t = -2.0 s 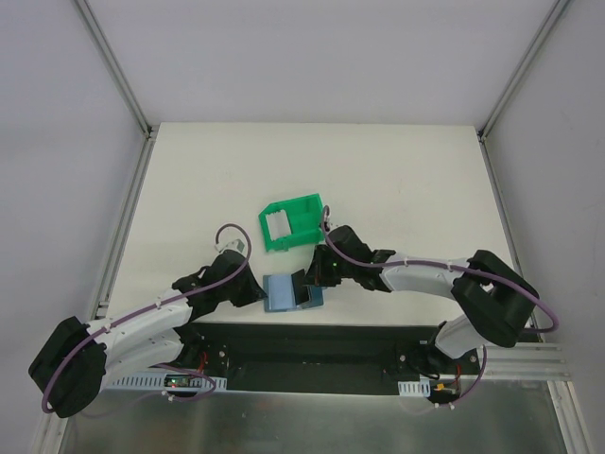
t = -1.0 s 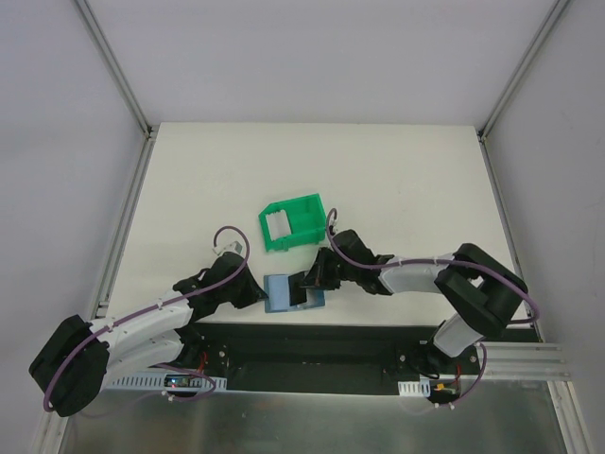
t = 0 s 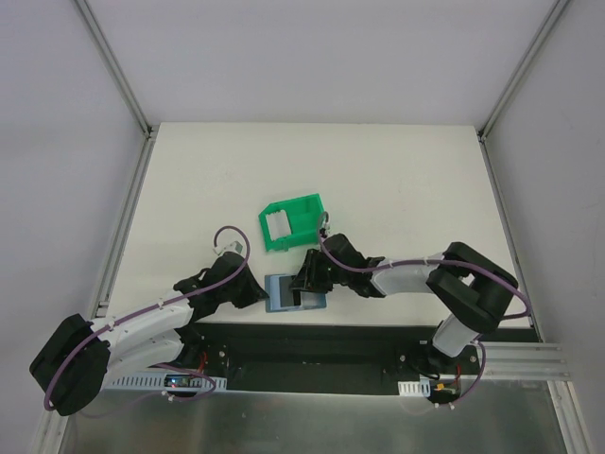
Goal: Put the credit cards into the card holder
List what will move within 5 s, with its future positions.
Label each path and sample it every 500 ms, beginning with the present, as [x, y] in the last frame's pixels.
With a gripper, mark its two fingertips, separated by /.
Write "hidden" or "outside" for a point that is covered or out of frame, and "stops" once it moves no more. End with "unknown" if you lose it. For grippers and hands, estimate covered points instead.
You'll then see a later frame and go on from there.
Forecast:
green plastic bin: [292, 222] [292, 222] [292, 222] [292, 222] [292, 222] [296, 222] [307, 222] stops
robot's right gripper: [291, 286]/[297, 288] [287, 289]/[294, 290] [285, 290]/[294, 289] [310, 231]/[327, 230] [316, 221]/[331, 220] [327, 219]/[333, 218] [338, 221]/[342, 221] [336, 204]/[348, 202] [306, 258]/[323, 253] [279, 288]/[297, 284] [273, 292]/[290, 288]

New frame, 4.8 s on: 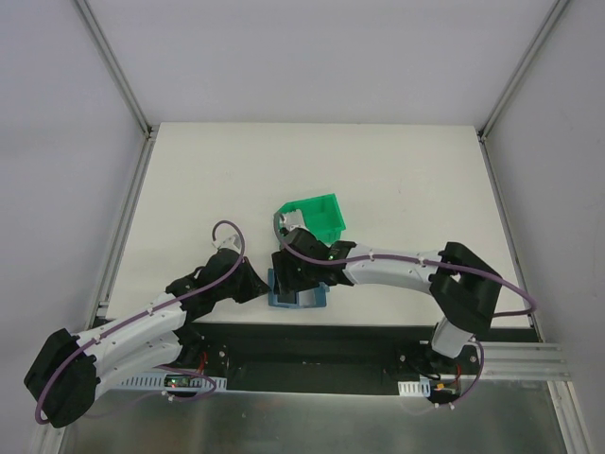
black credit card: [286, 288] [287, 288] [289, 288] [294, 288] [290, 288] [288, 288] [291, 288] [294, 288] [298, 288] [303, 289] [309, 289]
robot's right gripper: [275, 291]/[293, 287] [274, 291]/[289, 288] [277, 294]/[291, 291] [285, 291]/[294, 288] [289, 287]/[300, 284] [278, 292]/[293, 287] [278, 293]/[293, 289] [284, 289]/[298, 285] [291, 288]/[303, 284] [306, 288]/[317, 285] [320, 293]/[332, 289]

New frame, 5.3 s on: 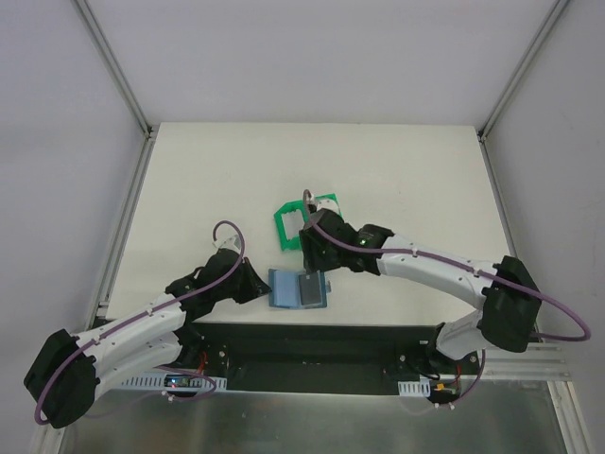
black credit card: hidden hidden hidden hidden hidden [301, 222] [311, 210] [318, 237] [304, 278] [300, 284] [299, 287]
robot's right gripper: [306, 264]/[323, 260] [294, 223]/[317, 220] [285, 224]/[308, 223] [285, 223]/[305, 223] [291, 222]/[301, 222] [299, 219]/[301, 219] [315, 208]/[315, 208] [322, 232]/[322, 232] [308, 281]/[308, 281] [307, 285]/[307, 285] [303, 287]/[303, 287]

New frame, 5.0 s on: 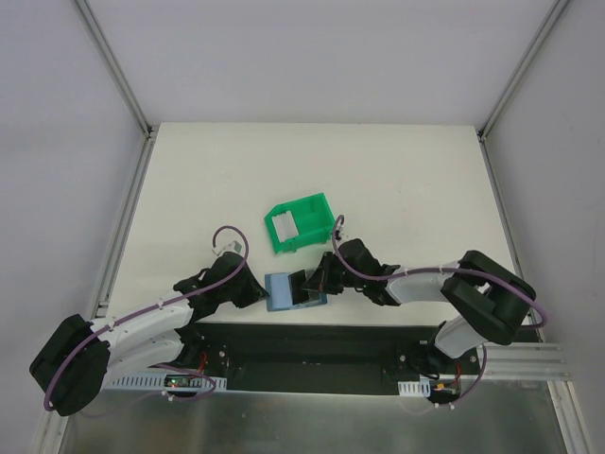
black credit card: [299, 287] [295, 288] [292, 289] [289, 290] [281, 291] [284, 290] stops
robot's right gripper: [303, 287]/[303, 287] [301, 289]/[301, 289] [297, 288]/[304, 289] [289, 289]/[297, 289] [286, 291]/[292, 291] [283, 288]/[297, 285] [274, 289]/[291, 284] [277, 292]/[295, 286] [275, 290]/[294, 284] [276, 291]/[294, 285] [282, 290]/[298, 283]

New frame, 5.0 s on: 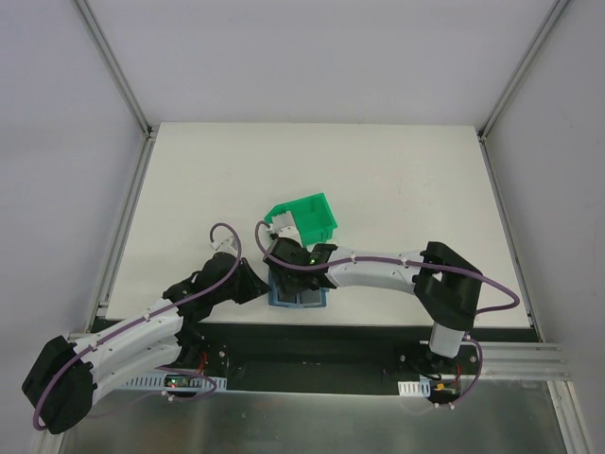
black credit card: [287, 288] [287, 288] [290, 288] [294, 288] [301, 288] [309, 288] stops
robot's right gripper: [282, 290]/[299, 283] [275, 288]/[293, 281] [276, 291]/[294, 284] [283, 289]/[300, 282] [294, 287]/[310, 282] [315, 286]/[332, 282] [310, 261]/[330, 256] [291, 222]/[314, 218] [280, 222]/[302, 218] [276, 225]/[298, 223] [278, 225]/[294, 225]

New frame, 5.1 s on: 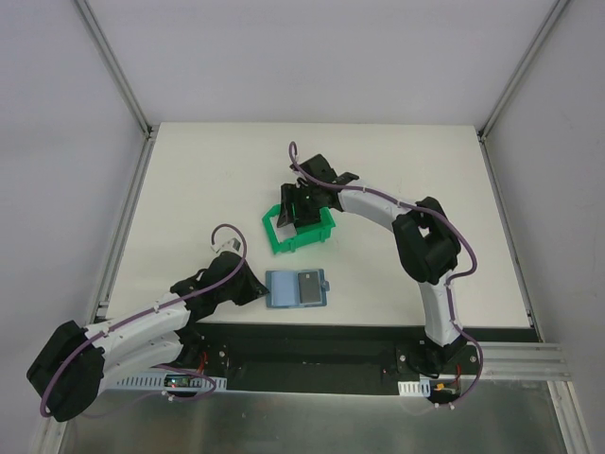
black credit card: hidden hidden hidden hidden hidden [296, 221] [297, 221] [300, 215] [308, 229] [309, 254] [305, 276]
robot's right gripper: [279, 224]/[294, 224] [282, 223]/[293, 223] [285, 220]/[291, 220] [288, 219]/[290, 219] [291, 215]/[291, 215] [299, 217]/[299, 217] [300, 222]/[301, 222] [302, 222]/[302, 222] [312, 209]/[312, 209] [312, 280]/[312, 280] [306, 280]/[306, 280]

